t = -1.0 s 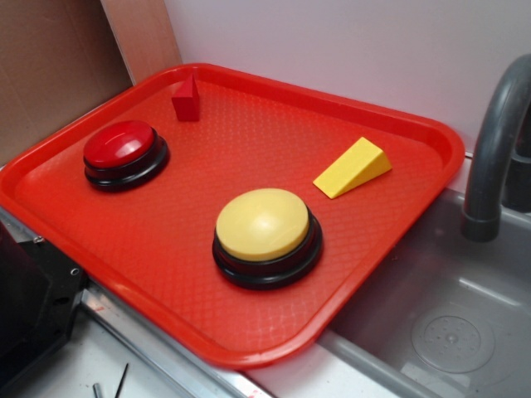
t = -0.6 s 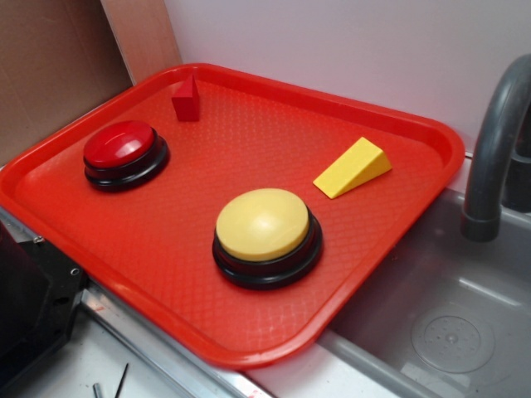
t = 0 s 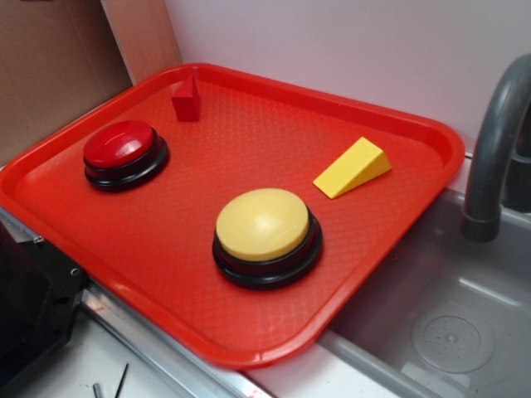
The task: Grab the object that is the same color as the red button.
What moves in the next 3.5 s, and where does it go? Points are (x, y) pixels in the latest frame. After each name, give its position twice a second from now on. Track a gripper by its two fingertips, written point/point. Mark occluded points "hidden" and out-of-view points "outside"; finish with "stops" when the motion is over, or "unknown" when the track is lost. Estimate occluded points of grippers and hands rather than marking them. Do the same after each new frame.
red triangular block: (187, 100) (187, 100) (187, 100) (187, 100) (188, 99) (200, 95) (198, 95) (197, 61)
robot's right gripper: outside (152, 45)/(212, 42) (166, 64)/(222, 61) (163, 88)/(216, 86) (173, 106)/(225, 106) (192, 106)/(224, 106) (191, 104)/(223, 103) (193, 62)/(228, 59)

